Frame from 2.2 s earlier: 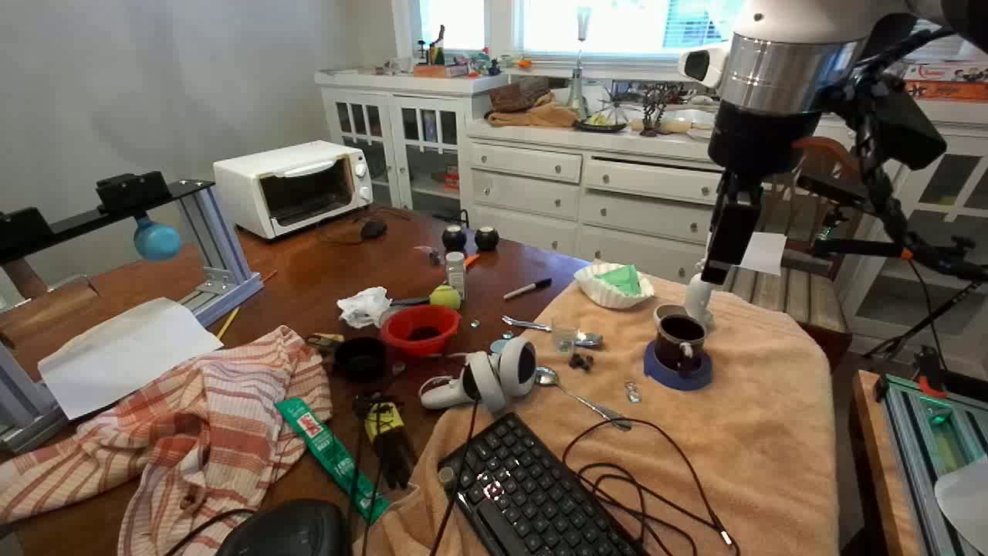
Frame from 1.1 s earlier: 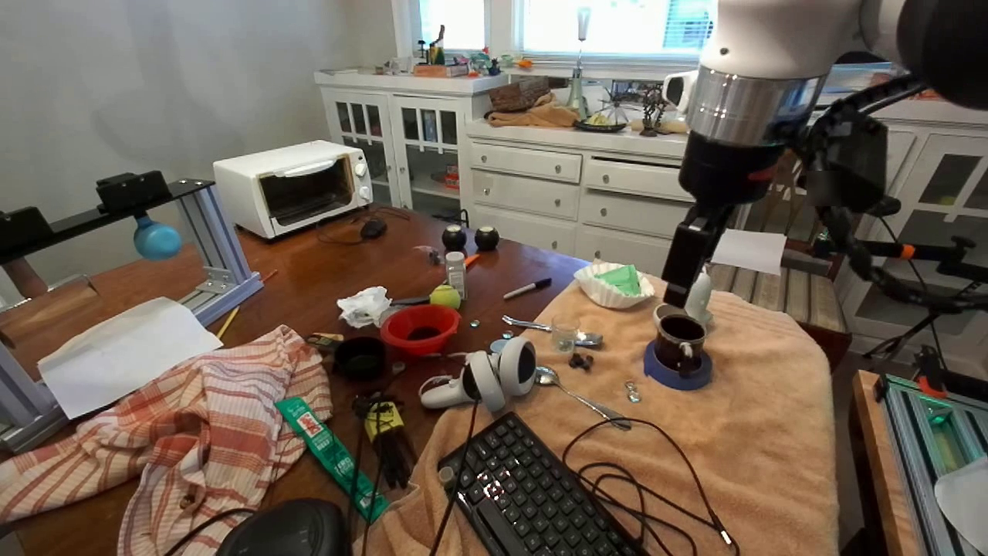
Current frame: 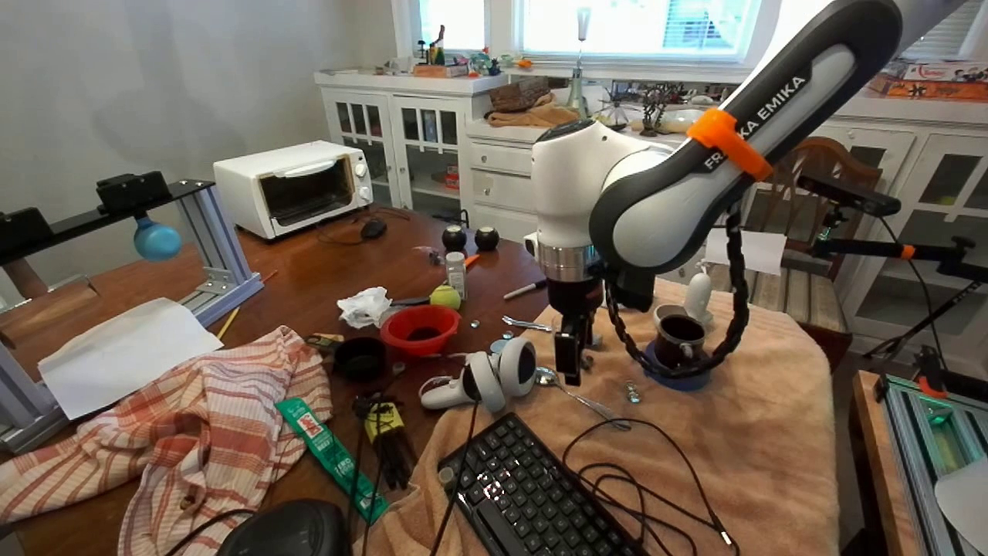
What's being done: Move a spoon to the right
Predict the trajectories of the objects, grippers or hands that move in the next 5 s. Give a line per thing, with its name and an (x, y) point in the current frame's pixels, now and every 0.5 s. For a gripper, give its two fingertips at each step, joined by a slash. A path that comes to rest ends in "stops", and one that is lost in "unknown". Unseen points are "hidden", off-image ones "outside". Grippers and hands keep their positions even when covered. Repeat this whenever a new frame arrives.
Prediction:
gripper: (585, 343)/(574, 381) (578, 341)/(567, 378) (584, 363)/(571, 400) (576, 368)/(558, 401) (570, 379)/(561, 396) (567, 381)/(556, 400) (560, 388)/(557, 393) (560, 384)/(554, 396) (558, 380)/(551, 392) stops

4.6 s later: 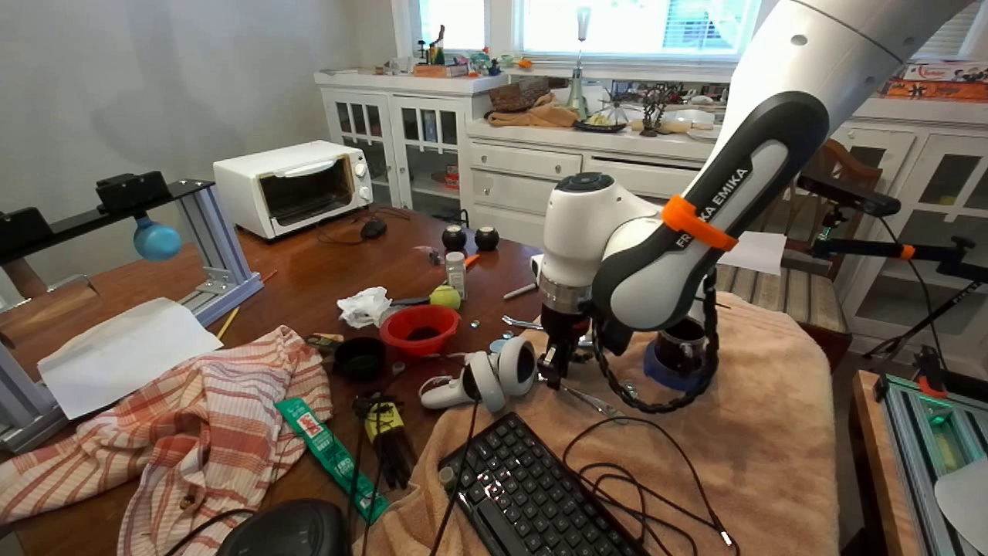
silver metal spoon: (579, 394) (579, 392) (585, 379) (593, 362) (605, 337) (589, 317) (573, 297) (564, 303) (561, 302) stops
gripper: (559, 374)/(553, 385) (560, 375)/(554, 386) (558, 380)/(556, 382) (580, 354)/(579, 357) (589, 333)/(589, 336) (576, 302)/(575, 306) (558, 290)/(557, 293) (555, 302)/(555, 305) (547, 306)/(546, 309) (542, 311)/(541, 313) (547, 291)/(546, 294)

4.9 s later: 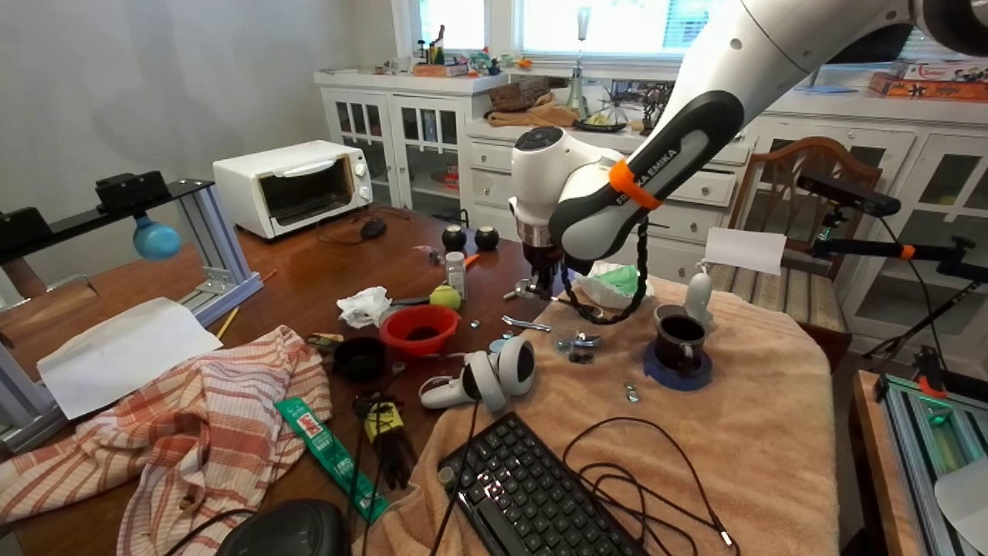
gripper: (547, 295)/(546, 298) (545, 279)/(544, 282) (542, 288)/(541, 291) (541, 286)/(541, 289) (545, 297)/(544, 301) (546, 303)/(546, 306) (544, 303)/(543, 315) (545, 288)/(541, 323) (546, 253)/(535, 292) (549, 257)/(539, 292) (557, 275)/(542, 301)

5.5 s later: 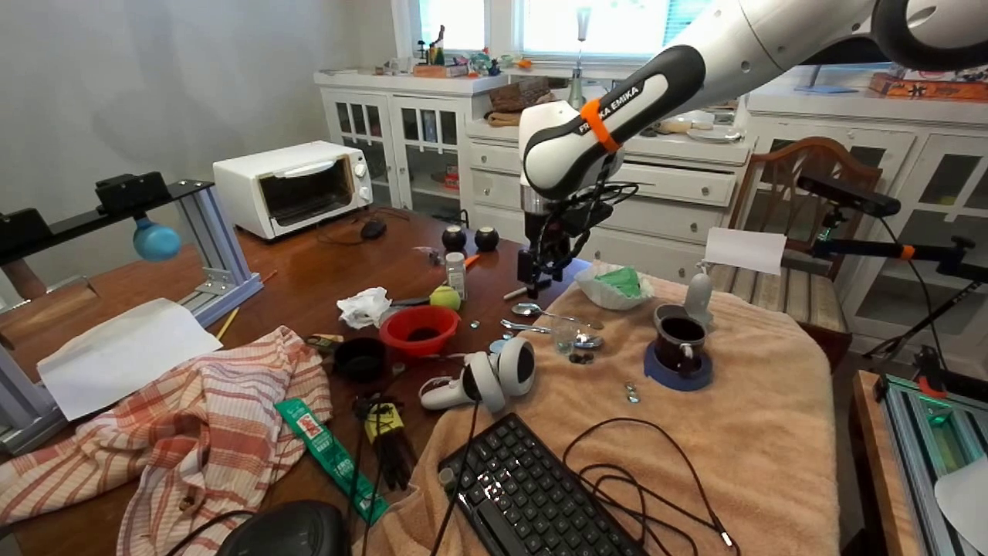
gripper: (557, 280)/(535, 297) (550, 278)/(527, 295) (544, 297)/(519, 307) (545, 303)/(521, 310) (543, 304)/(520, 310) (540, 307)/(517, 313) (533, 308)/(511, 310) (528, 309)/(511, 309) stops

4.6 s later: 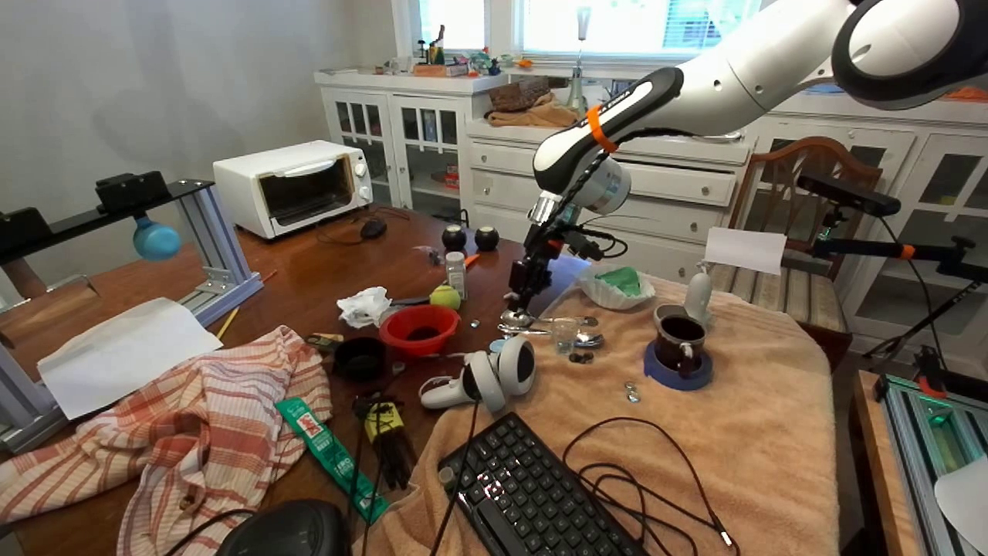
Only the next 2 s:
gripper: (522, 312)/(514, 312) (523, 314)/(516, 314) (526, 320)/(522, 320) (529, 312)/(522, 313) (540, 285)/(528, 291)

